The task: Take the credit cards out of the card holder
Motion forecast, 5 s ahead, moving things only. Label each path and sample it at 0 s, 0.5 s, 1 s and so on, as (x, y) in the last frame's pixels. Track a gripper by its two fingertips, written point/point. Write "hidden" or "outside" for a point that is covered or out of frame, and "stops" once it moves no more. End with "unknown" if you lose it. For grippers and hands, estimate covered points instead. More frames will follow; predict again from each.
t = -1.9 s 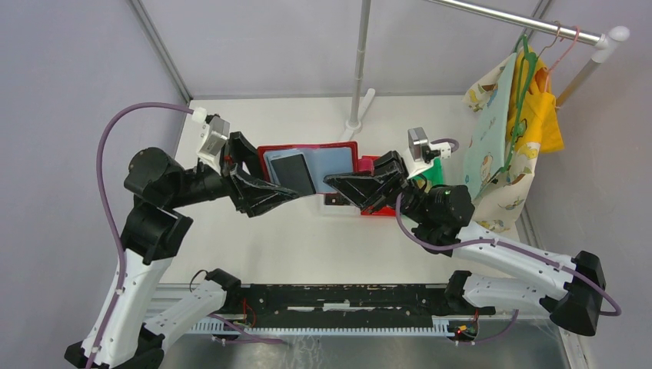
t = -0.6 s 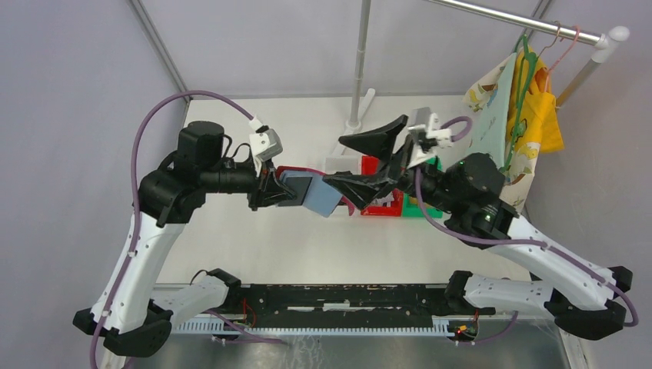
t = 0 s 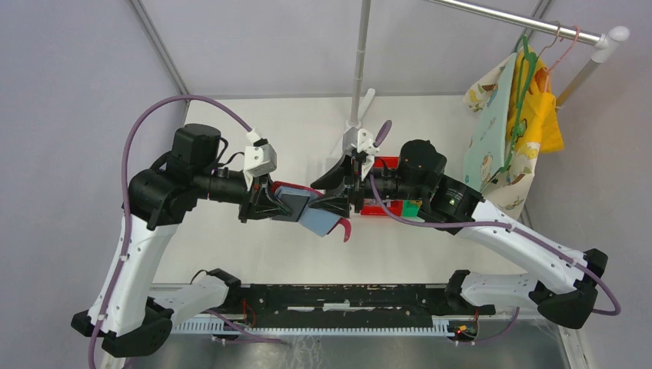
red card holder with blue sleeves: (309, 207) (310, 212) (310, 211) (313, 205) (314, 189) (311, 173) (314, 178) (312, 177) (309, 176) (308, 175) (310, 181)
black credit card: (291, 207) (294, 214) (296, 215) (298, 207) (298, 192) (298, 177) (301, 182) stops
robot's left gripper: (293, 208)/(293, 211) (296, 203)/(295, 225) (302, 205)/(301, 212) (302, 211)/(302, 213) (304, 184)/(304, 186) (304, 177)/(305, 179) (307, 184)/(307, 186) stops
robot's right gripper: (309, 202)/(311, 186) (313, 205)/(313, 205) (315, 208)/(315, 208) (317, 210)/(315, 204) (340, 188)/(339, 159) (312, 197)/(311, 183) (317, 200)/(313, 185) (321, 194)/(317, 179) (314, 177)/(313, 172) (314, 175)/(314, 173) (317, 179)/(317, 179)

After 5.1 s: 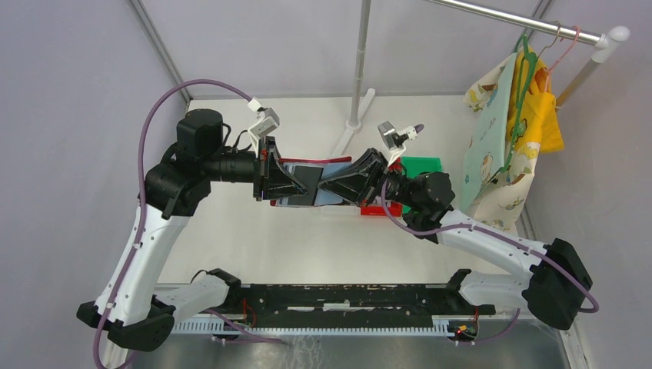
red card holder with blue sleeves: (311, 182) (308, 180) (305, 178) (308, 178) (309, 179) (313, 188) (316, 191) (317, 191) (320, 194) stops
black credit card: (305, 186) (304, 184) (303, 181) (303, 181) (304, 181) (308, 192) (313, 195) (313, 197) (316, 199) stops
robot's right gripper: (319, 180)/(319, 180) (324, 180)/(323, 176) (320, 182)/(318, 175) (314, 181)/(313, 177) (314, 177)/(314, 177) (319, 187)/(319, 187) (324, 186)/(324, 186) (324, 188)/(324, 187) (328, 190)/(328, 190) (332, 190)/(332, 190) (334, 191)/(333, 189)

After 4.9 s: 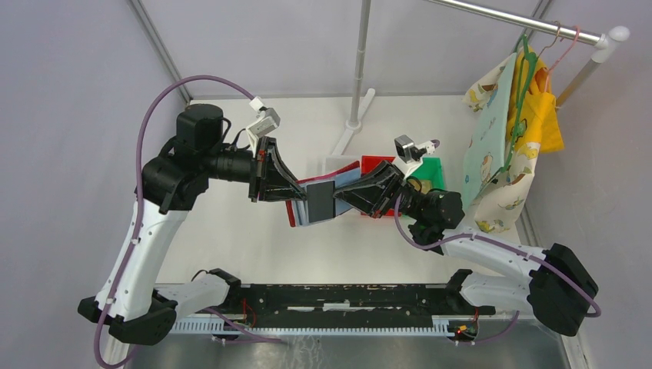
red card holder with blue sleeves: (324, 196) (326, 197) (324, 197) (324, 197) (323, 197) (323, 198) (323, 198) (324, 199) (314, 185) (301, 167) (303, 172)
black credit card: (321, 201) (323, 203) (322, 203) (321, 203) (321, 204) (322, 203) (331, 201) (340, 199) (351, 188) (363, 175) (361, 170)
robot's left gripper: (308, 194)/(308, 195) (307, 193)/(307, 195) (308, 194)/(308, 195) (305, 196)/(305, 197) (306, 195)/(305, 196) (306, 195)/(305, 196) (306, 195)/(305, 196) (305, 195)/(305, 196) (303, 183)/(303, 184) (288, 163)/(289, 164) (286, 169)/(287, 170)
robot's right gripper: (334, 191)/(333, 189) (333, 193)/(333, 193) (336, 193)/(336, 193) (339, 197)/(337, 192) (334, 201)/(330, 194) (332, 197)/(332, 197) (335, 197)/(335, 197) (346, 190)/(346, 190) (366, 169)/(366, 169) (379, 157)/(379, 157) (369, 167)/(369, 167)

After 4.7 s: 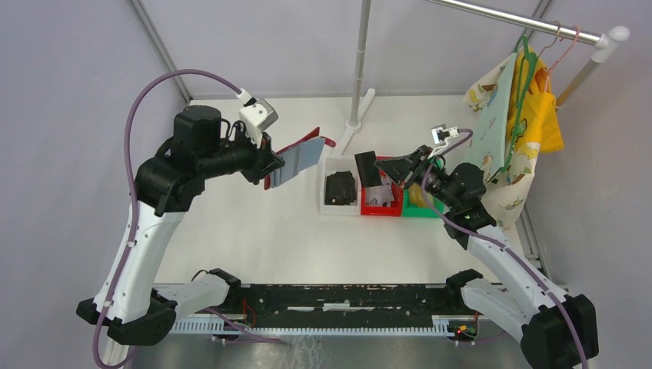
red card holder with blue sleeves: (295, 160) (308, 180) (320, 199) (320, 204) (318, 208) (314, 212) (310, 212) (306, 212) (304, 213) stops
black credit card: (368, 169) (356, 171) (344, 172) (341, 178) (340, 183) stops
robot's left gripper: (283, 160)/(284, 162) (292, 179)/(293, 180) (299, 195)/(299, 197) (299, 199)/(299, 201) (298, 202)/(297, 204) (296, 204)/(296, 206) (293, 207)/(293, 209) (291, 208)/(291, 210) (289, 208)/(289, 210) (288, 207)/(288, 209) (288, 205)/(289, 215)
robot's right gripper: (377, 160)/(377, 160) (361, 173)/(361, 173) (342, 170)/(342, 170) (334, 170)/(347, 170) (365, 137)/(386, 125) (358, 173)/(362, 144) (330, 205)/(332, 172) (324, 209)/(324, 195) (321, 221)/(319, 202) (317, 213)/(317, 213) (317, 206)/(317, 206)

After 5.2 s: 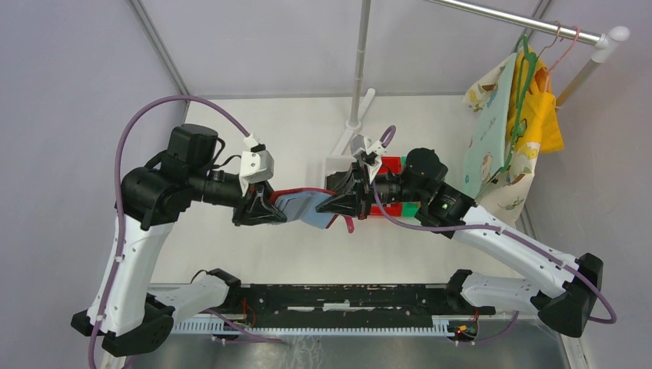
robot's left gripper: (288, 209)/(288, 218) (289, 209)/(288, 219) (288, 211)/(287, 218) (290, 213)/(290, 217) (289, 191)/(291, 206) (299, 204)/(299, 213) (297, 202)/(297, 204) (297, 205)/(297, 207) (302, 210)/(301, 212) (305, 199)/(304, 210) (304, 202)/(304, 203)
robot's right gripper: (316, 206)/(316, 206) (317, 207)/(317, 207) (317, 209)/(317, 209) (317, 212)/(317, 212) (317, 211)/(317, 211) (318, 211)/(318, 211) (338, 196)/(339, 168) (338, 194)/(335, 162) (323, 202)/(321, 193) (323, 201)/(323, 201) (326, 210)/(323, 197)

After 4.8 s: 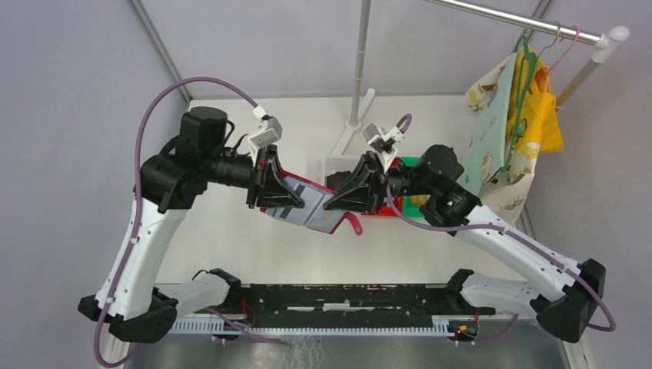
red card holder with blue sleeves: (305, 202) (308, 196) (309, 185) (308, 184) (308, 184) (308, 186) (308, 186) (308, 184) (307, 183) (301, 176) (297, 170)
silver credit card with dark stripe: (300, 204) (302, 197) (303, 187) (305, 187) (307, 188) (310, 189) (313, 190) (316, 191) (318, 192) (355, 181) (383, 180)
robot's left gripper: (304, 200)/(304, 202) (305, 194)/(306, 196) (308, 180)/(309, 181) (309, 183)/(310, 184) (312, 185)/(312, 186) (312, 187)/(313, 190) (309, 188)/(310, 189) (309, 187)/(309, 188) (308, 186)/(308, 187) (302, 177)/(303, 178) (297, 172)/(298, 173)
robot's right gripper: (324, 204)/(324, 204) (336, 188)/(336, 169) (330, 194)/(331, 183) (324, 194)/(323, 186) (314, 197)/(313, 194) (315, 195)/(315, 195) (321, 198)/(321, 198) (322, 200)/(319, 195) (320, 191)/(320, 191) (362, 178)/(362, 178) (386, 187)/(386, 187)

